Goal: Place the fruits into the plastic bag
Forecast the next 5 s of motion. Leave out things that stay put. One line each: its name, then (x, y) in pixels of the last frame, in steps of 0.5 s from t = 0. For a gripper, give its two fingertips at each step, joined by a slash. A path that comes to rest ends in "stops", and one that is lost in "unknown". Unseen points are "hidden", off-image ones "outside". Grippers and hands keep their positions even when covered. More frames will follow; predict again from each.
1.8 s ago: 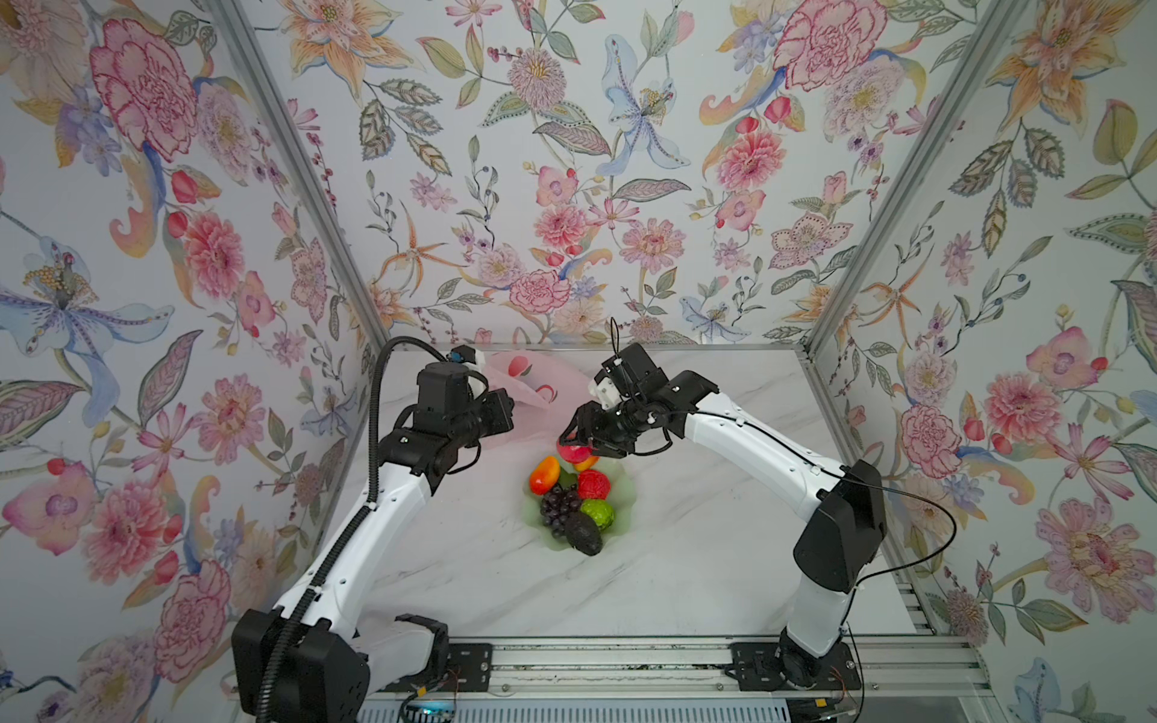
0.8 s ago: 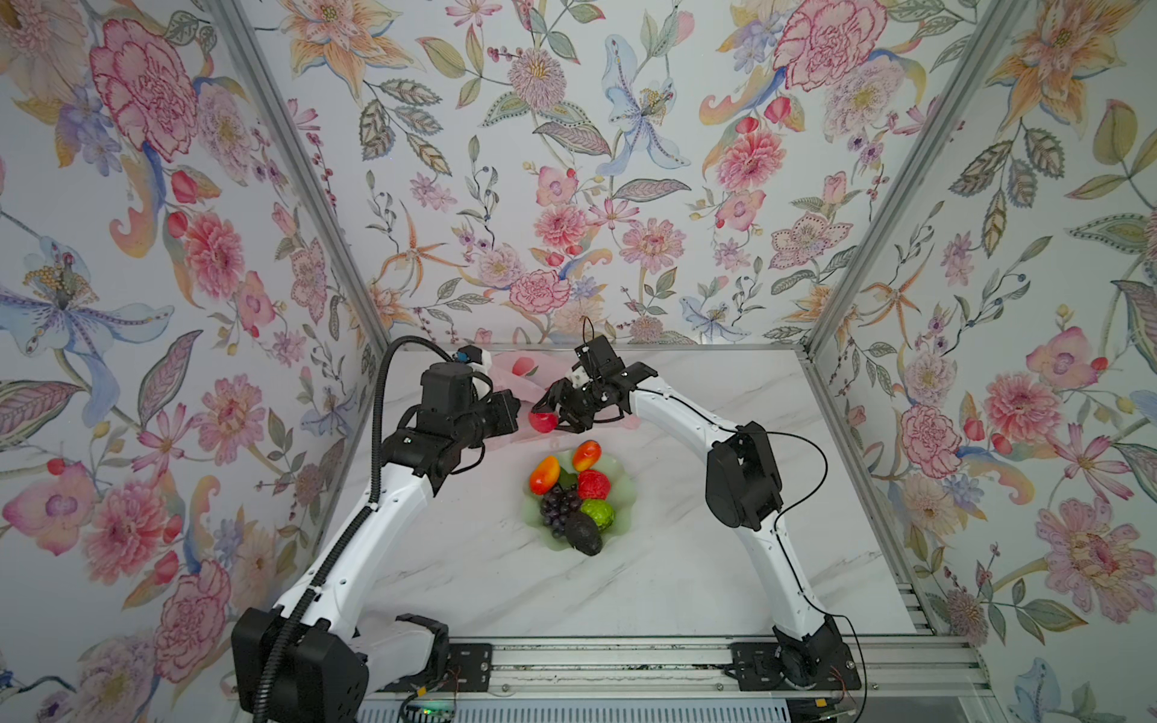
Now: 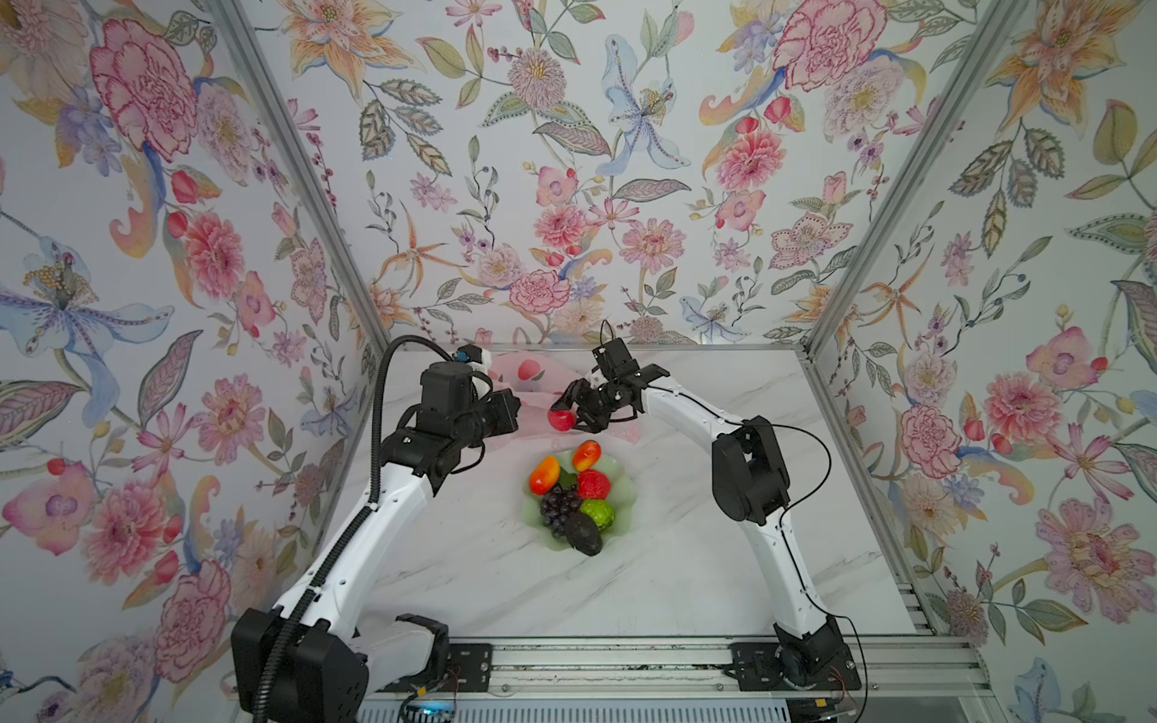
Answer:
robot's right gripper: (551, 409)/(569, 425) (554, 412)/(577, 432) (588, 346)/(618, 368) (566, 346)/(600, 364) (607, 369)/(655, 368) (643, 430)/(693, 430) (590, 473)/(634, 470) (575, 448)/(612, 453) (573, 444)/(604, 450) stops

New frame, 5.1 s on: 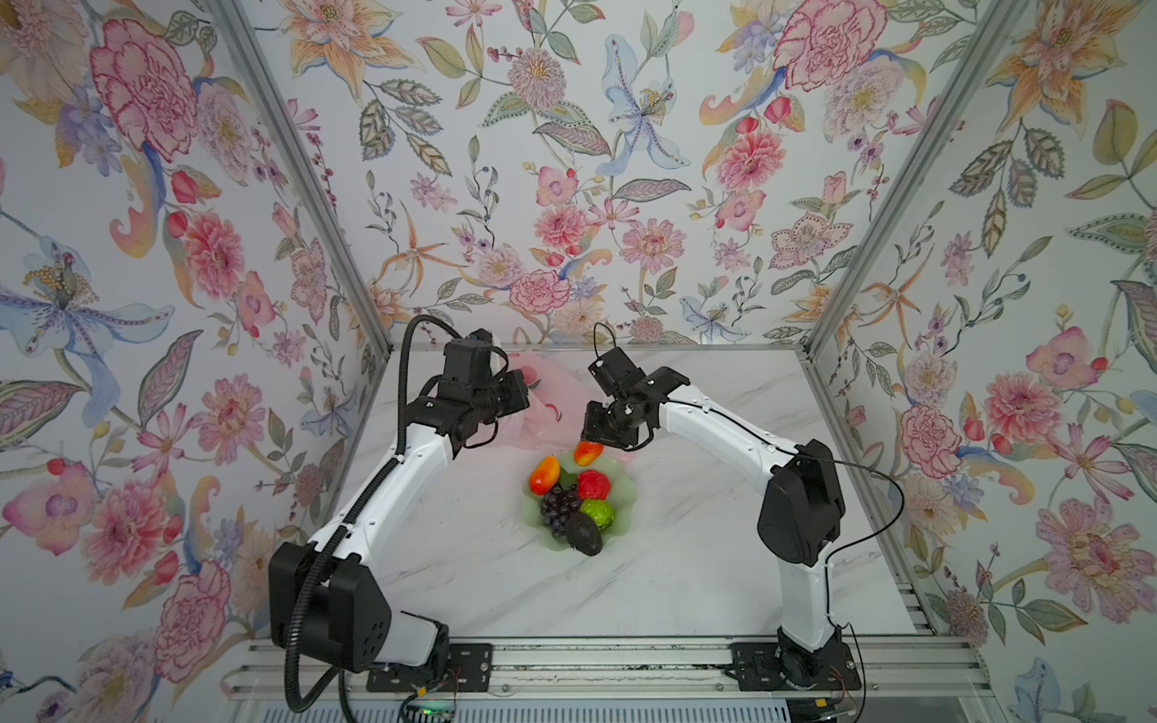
red-orange mango: (589, 450) (595, 452) (602, 441) (607, 426) (604, 407) (599, 390) (569, 399) hidden hidden hidden hidden
robot's left gripper: (525, 388)/(526, 388) (526, 390)/(527, 389) (529, 400)/(530, 400) (530, 400)/(531, 399) (533, 397)/(534, 397) (541, 378)/(542, 377) (544, 358)/(544, 358) (549, 353)/(550, 353) (547, 358)/(547, 357) (541, 384)/(542, 383) (535, 386)/(536, 386)
robot's right gripper: (583, 437)/(600, 441) (592, 437)/(608, 444) (601, 421)/(617, 429) (610, 415)/(625, 422) (608, 377)/(623, 386) (603, 370)/(616, 378) (559, 389)/(571, 397) (509, 399)/(525, 411) (553, 366)/(581, 387) (570, 336)/(597, 357) (568, 410)/(608, 414)

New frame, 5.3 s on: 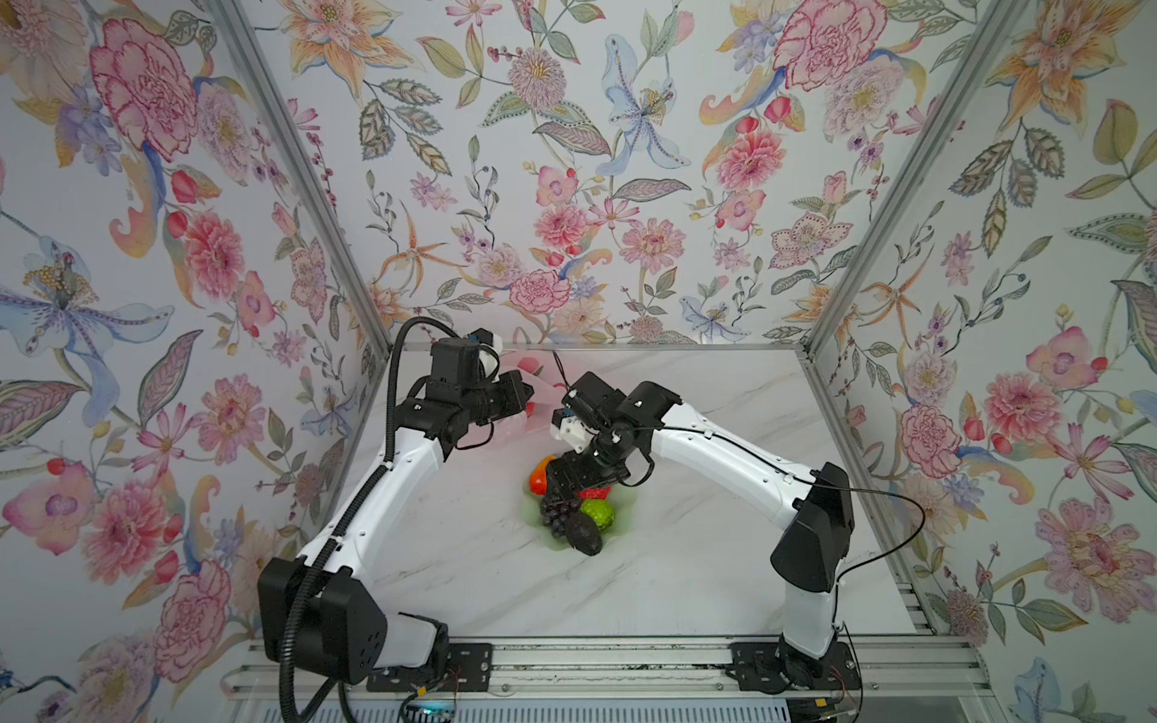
dark avocado: (582, 533) (582, 533) (582, 533) (583, 528) (574, 487) (557, 425) (538, 404) (547, 405) (561, 388) (567, 383) (571, 382)
robot's left gripper: (531, 390)/(532, 390) (528, 391)/(529, 390) (526, 394)/(527, 394) (526, 395)/(526, 394) (525, 395)/(526, 394) (527, 398)/(528, 397) (529, 395)/(530, 395) (543, 386)/(544, 385) (542, 410)/(543, 410) stops
robot's right gripper: (550, 500)/(590, 486) (559, 552)/(592, 530) (569, 545)/(597, 525) (574, 539)/(594, 525) (590, 486)/(610, 482) (554, 415)/(569, 425) (525, 404)/(538, 416) (536, 399)/(548, 412) (568, 345)/(588, 374) (573, 349)/(594, 379) (567, 395)/(599, 416)

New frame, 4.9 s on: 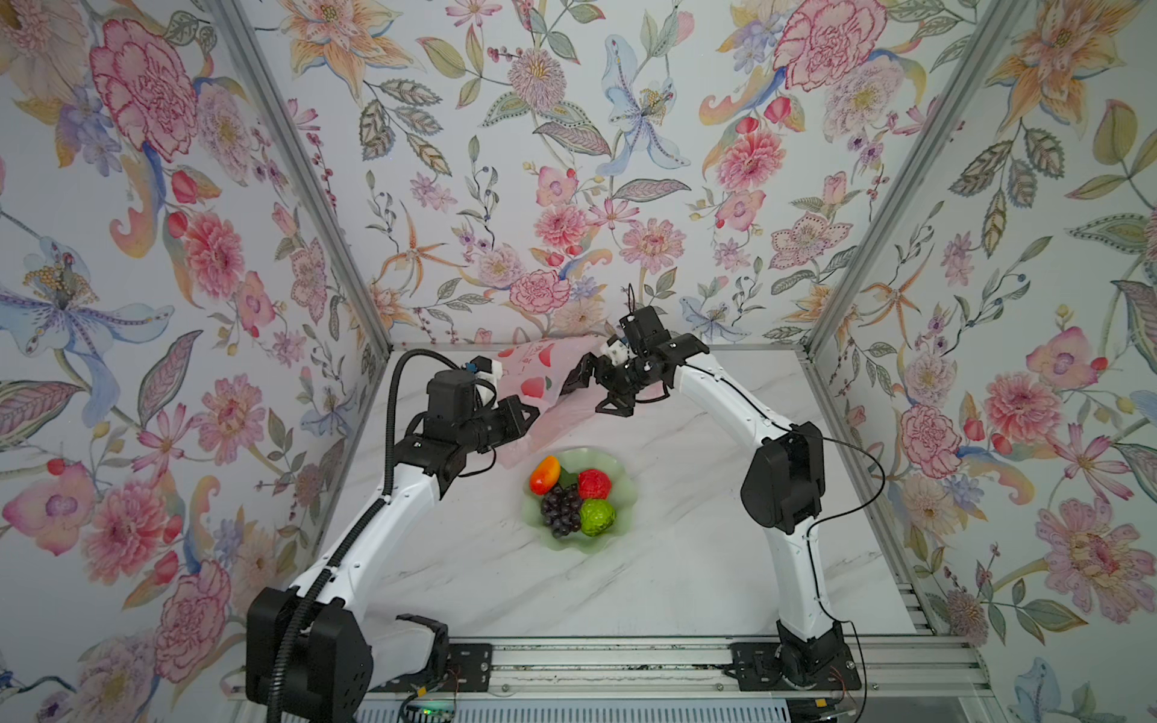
red-orange mango: (544, 475) (544, 475) (544, 475) (546, 477) (548, 480) (552, 482) (575, 474) (581, 440) (562, 420) (546, 404) (545, 403)
robot's right gripper: (565, 386)/(595, 409) (558, 457)/(598, 466) (527, 480)/(569, 474) (527, 472)/(565, 465) (533, 473)/(558, 469) (539, 469)/(556, 466) (564, 462)/(580, 462) (577, 418)/(591, 426) (561, 383)/(572, 393) (544, 368)/(572, 391) (554, 377)/(590, 389)

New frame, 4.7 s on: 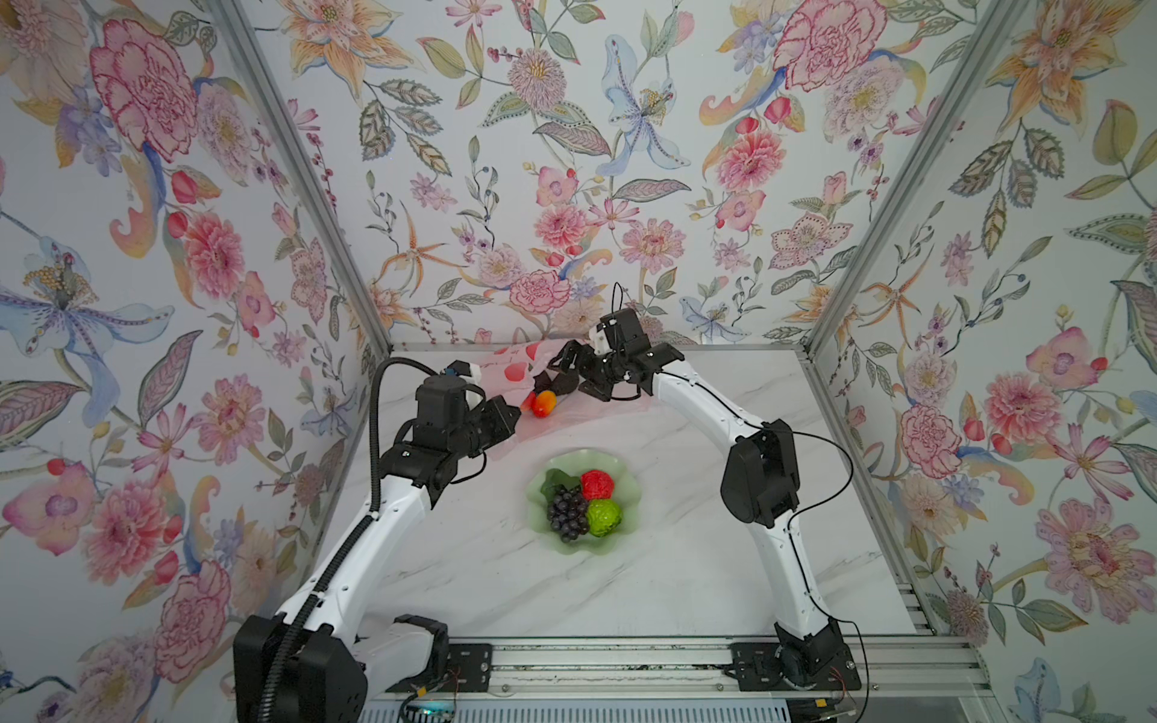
bumpy green fruit: (604, 515) (604, 515) (604, 515) (604, 515) (600, 513) (600, 506) (607, 495) (604, 486) (607, 459) (615, 428) (620, 391)
robot's right gripper: (547, 366)/(577, 387) (558, 412)/(597, 415) (589, 526)/(629, 513) (591, 529)/(624, 516) (596, 525)/(618, 516) (600, 512)/(619, 505) (609, 502)/(627, 498) (607, 492)/(624, 490) (610, 468)/(627, 468) (618, 439)/(635, 438) (624, 405)/(641, 403)

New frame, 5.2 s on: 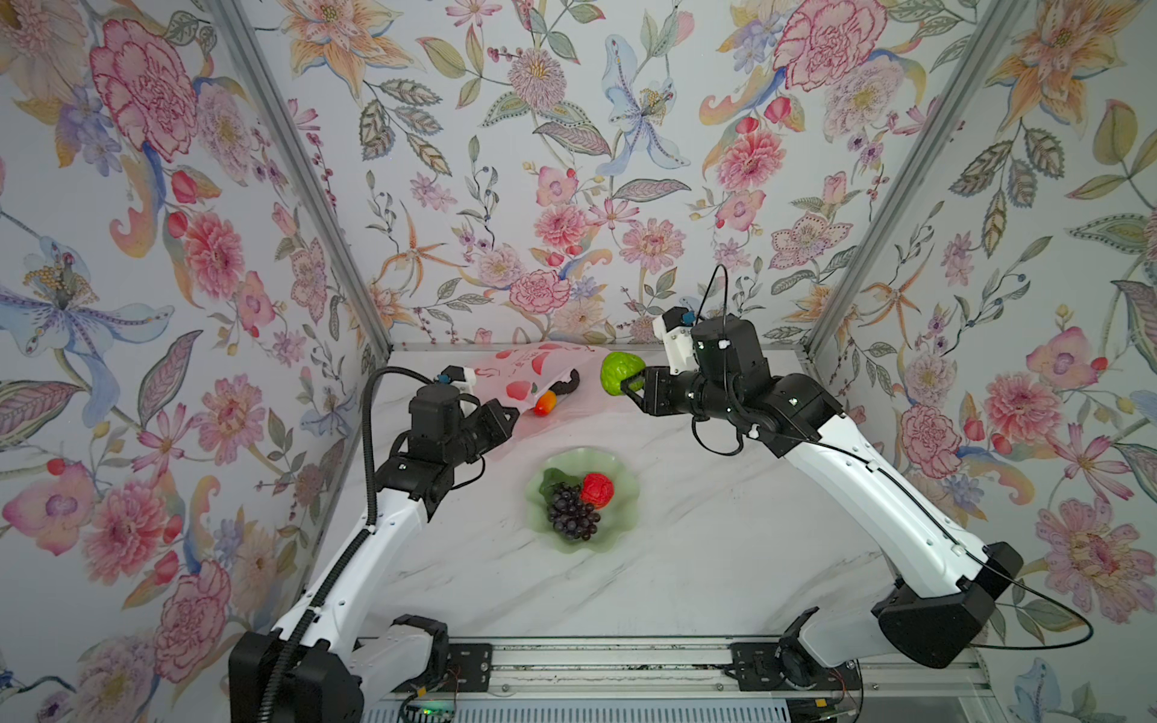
bumpy green fruit: (622, 374) (607, 376) (590, 390) (574, 390) (561, 398) (554, 407) (553, 412) (545, 418) stops
robot's right gripper: (623, 385)/(640, 385) (610, 381)/(625, 382) (592, 398)/(606, 399) (575, 393)/(588, 395) (558, 397)/(570, 400) (550, 400)/(569, 407) (543, 390)/(573, 402) (552, 388)/(590, 385) (600, 424)/(642, 407) (594, 479)/(625, 469) (589, 499)/(618, 491)

